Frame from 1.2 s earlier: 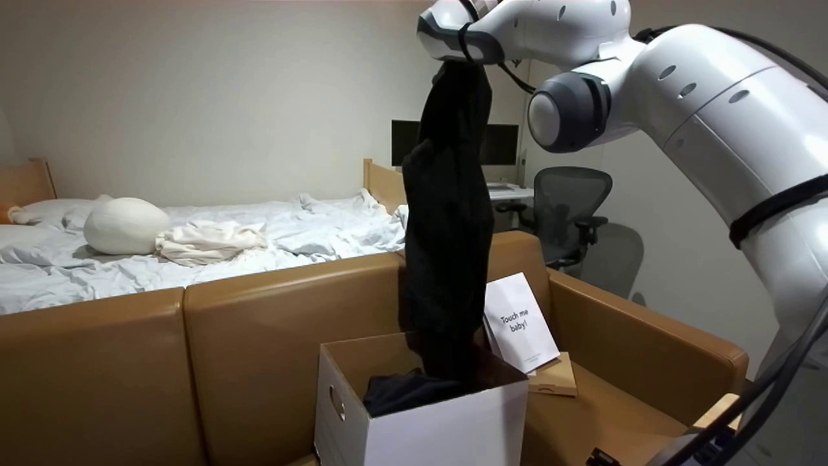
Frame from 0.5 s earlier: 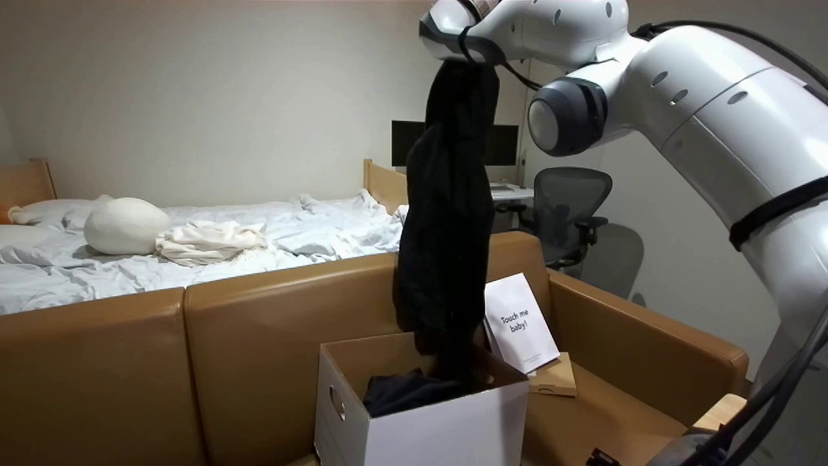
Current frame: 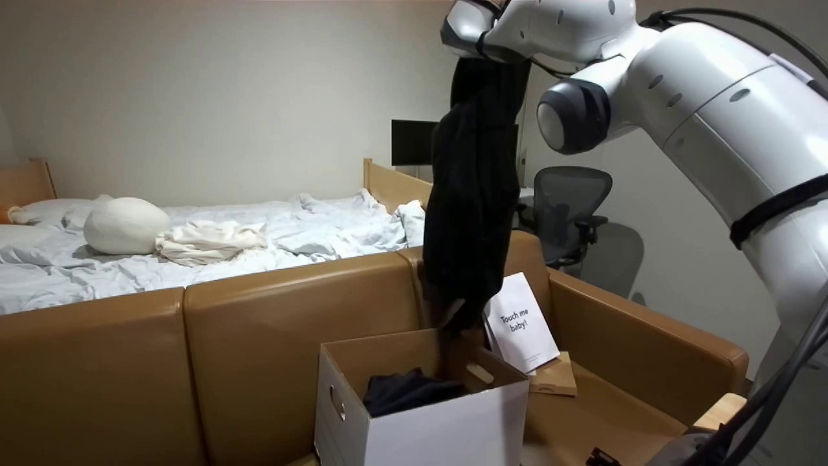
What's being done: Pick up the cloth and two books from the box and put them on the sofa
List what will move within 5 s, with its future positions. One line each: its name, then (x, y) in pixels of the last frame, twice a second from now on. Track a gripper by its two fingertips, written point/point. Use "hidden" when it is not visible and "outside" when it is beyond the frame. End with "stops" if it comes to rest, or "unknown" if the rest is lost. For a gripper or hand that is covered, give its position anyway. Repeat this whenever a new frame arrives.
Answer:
black cloth garment: (472, 192) (507, 178) (520, 171) (526, 163) (548, 152) (528, 148) (532, 262) (547, 358) (551, 368) stops
gripper: (498, 5)/(495, 10) outside outside outside outside outside outside outside outside outside/(526, 22) (544, 49)/(528, 77)

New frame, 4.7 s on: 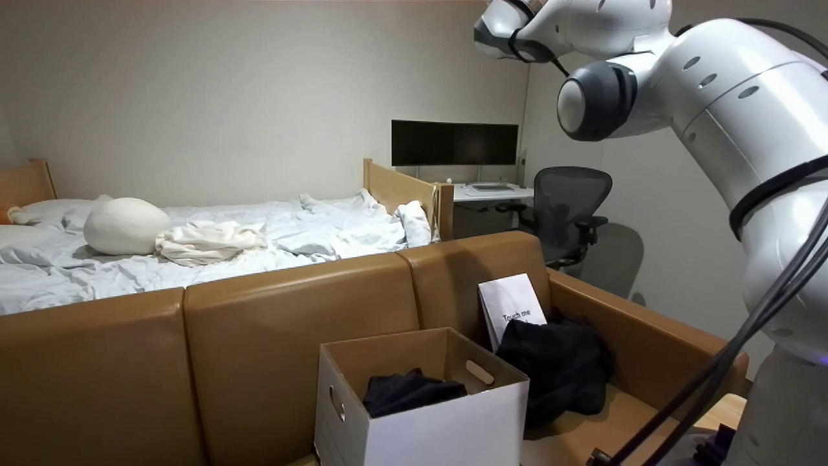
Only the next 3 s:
gripper: (540, 17)/(527, 49) (551, 74)/(533, 100) (541, 122)/(517, 143) (527, 177)/(500, 195) (495, 220)/(466, 230) (466, 237)/(435, 237) (463, 236)/(433, 236)

